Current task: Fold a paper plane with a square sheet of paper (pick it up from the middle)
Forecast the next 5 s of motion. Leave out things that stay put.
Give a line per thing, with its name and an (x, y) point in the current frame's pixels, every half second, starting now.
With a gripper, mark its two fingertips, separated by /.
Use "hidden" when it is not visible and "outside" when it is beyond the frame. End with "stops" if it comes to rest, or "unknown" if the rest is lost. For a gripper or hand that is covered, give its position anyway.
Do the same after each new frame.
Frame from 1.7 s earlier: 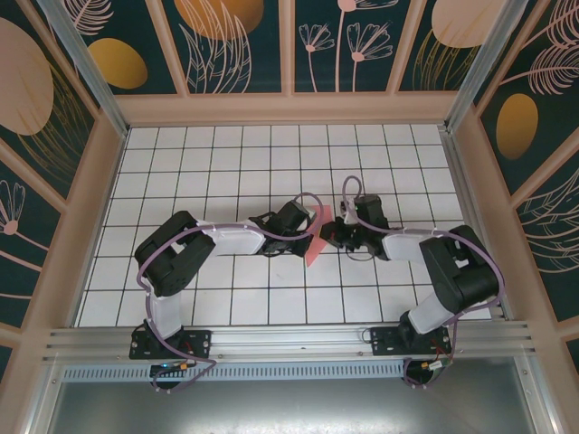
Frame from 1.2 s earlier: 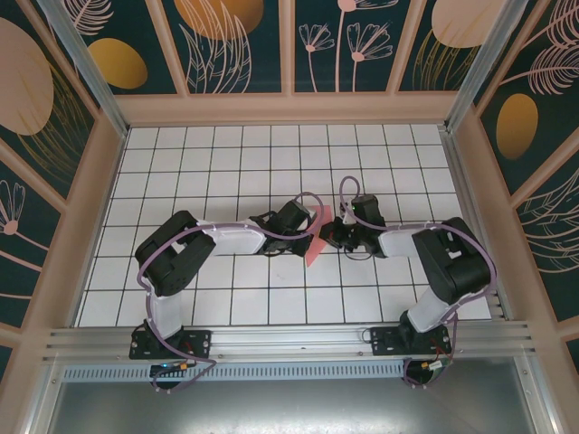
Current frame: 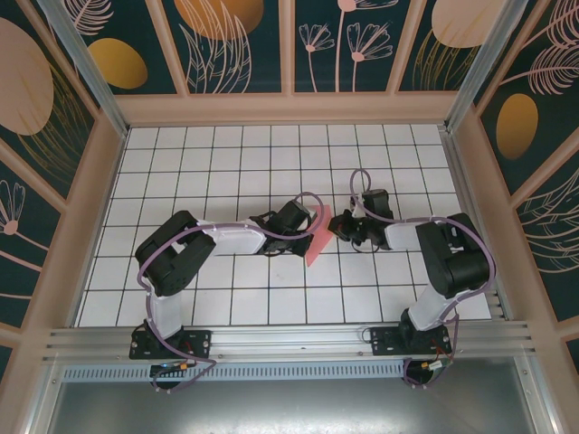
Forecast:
pink folded paper: (318, 231) (318, 231) (318, 231) (318, 231) (318, 231) (318, 231) (310, 236) (310, 236) (309, 237) (307, 239) (304, 240)
robot's left gripper: (305, 243)/(306, 243) (305, 243)/(306, 243) (305, 243)/(306, 243) (305, 243)/(306, 243) (305, 243)/(306, 243) (305, 243)/(306, 243) (288, 242)/(299, 246) (301, 239)/(303, 239) (299, 243)/(300, 244) (294, 247)/(295, 247) (293, 247)/(295, 248)
robot's right gripper: (327, 227)/(327, 227) (328, 230)/(328, 230) (324, 248)/(324, 248) (310, 259)/(310, 259) (307, 258)/(307, 258) (310, 260)/(311, 260) (338, 241)/(341, 242) (331, 239)/(335, 243) (323, 242)/(330, 247) (313, 239)/(321, 246) (312, 235)/(318, 242)

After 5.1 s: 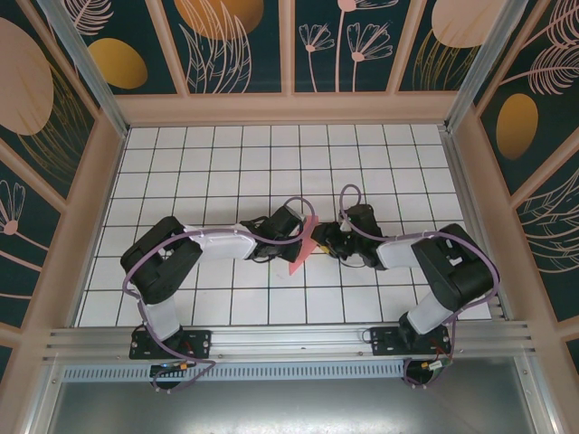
robot's left gripper: (293, 247)/(296, 248) (285, 231)/(292, 233) (276, 233)/(285, 234) (276, 233)/(285, 234) (280, 239)/(287, 241) (286, 248)/(290, 248) (286, 255)/(287, 255) (286, 256)/(287, 256) (279, 254)/(288, 255) (280, 262)/(293, 265) (280, 260)/(293, 263)
robot's right gripper: (311, 236)/(317, 242) (303, 237)/(309, 242) (296, 235)/(304, 237) (297, 240)/(303, 241) (299, 241)/(299, 241) (298, 244)/(299, 244) (297, 247)/(303, 251) (300, 250)/(305, 253) (302, 251)/(303, 252) (299, 249)/(302, 250) (296, 247)/(300, 249)

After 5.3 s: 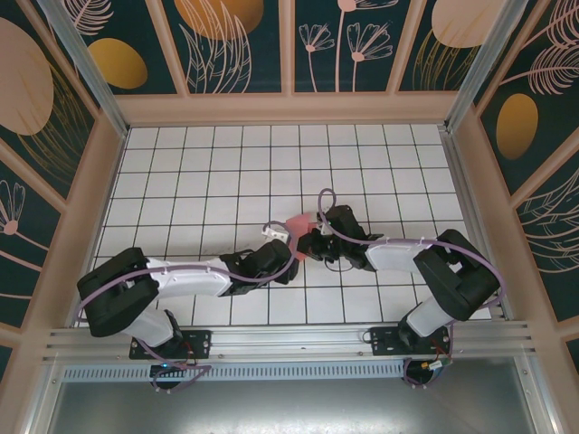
robot's left gripper: (280, 259)/(294, 263) (280, 262)/(294, 266) (282, 261)/(290, 263) (284, 261)/(287, 262) (287, 266)/(288, 266) stops
robot's right gripper: (297, 247)/(298, 247) (297, 246)/(298, 247) (296, 244)/(297, 245) (296, 244)/(298, 246) (308, 226)/(317, 231) (309, 241)/(315, 243) (292, 235)/(304, 240) (299, 239)/(304, 241) (296, 240)/(305, 243) (299, 246)/(306, 247) (303, 226)/(313, 229)

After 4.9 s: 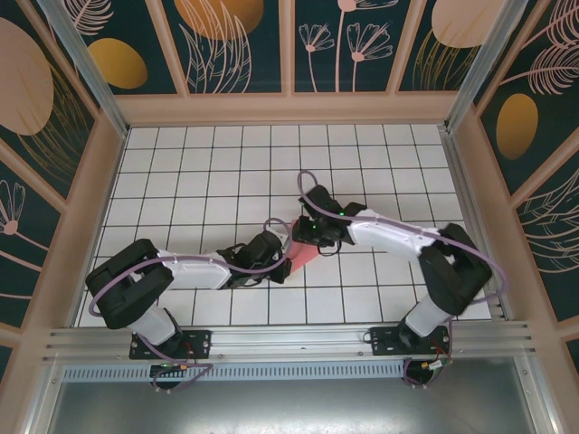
robot's right gripper: (298, 235)/(308, 237) (313, 233)/(318, 235) (297, 228)/(311, 233) (306, 240)/(312, 241) (306, 237)/(317, 237) (321, 228)/(328, 229) (301, 245)/(301, 245) (299, 248)/(300, 249) (299, 248)/(300, 248) (296, 245)/(298, 246) (294, 245)/(296, 246)

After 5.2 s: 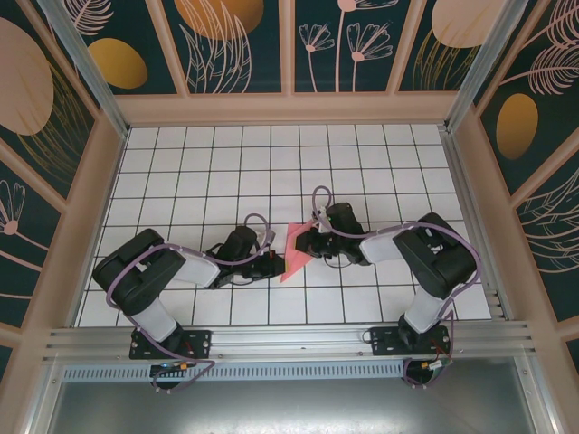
robot's left gripper: (287, 268)/(287, 268) (289, 269)/(289, 269) (289, 269)/(289, 269) (289, 269)/(290, 269) (288, 268)/(292, 266) (272, 262)/(277, 260) (275, 261)/(282, 258) (280, 262)/(284, 261) (282, 267)/(283, 267) (282, 273)/(283, 272) (279, 276)/(281, 276)

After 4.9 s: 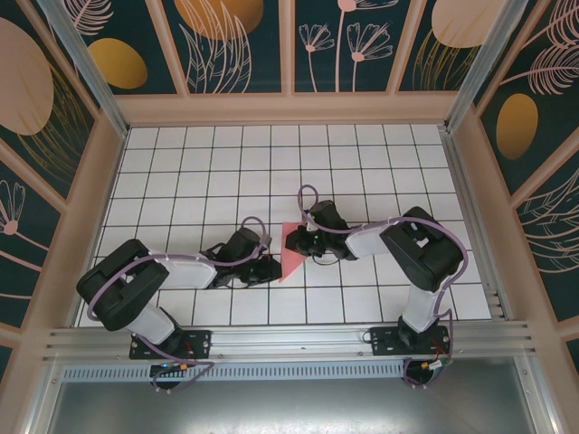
robot's left gripper: (281, 275)/(282, 274) (279, 276)/(280, 276) (275, 282)/(276, 281) (285, 259)/(286, 259) (283, 271)/(284, 271) (282, 278)/(283, 278) (274, 281)/(276, 280) (287, 265)/(288, 265) (284, 269)/(284, 269) stops

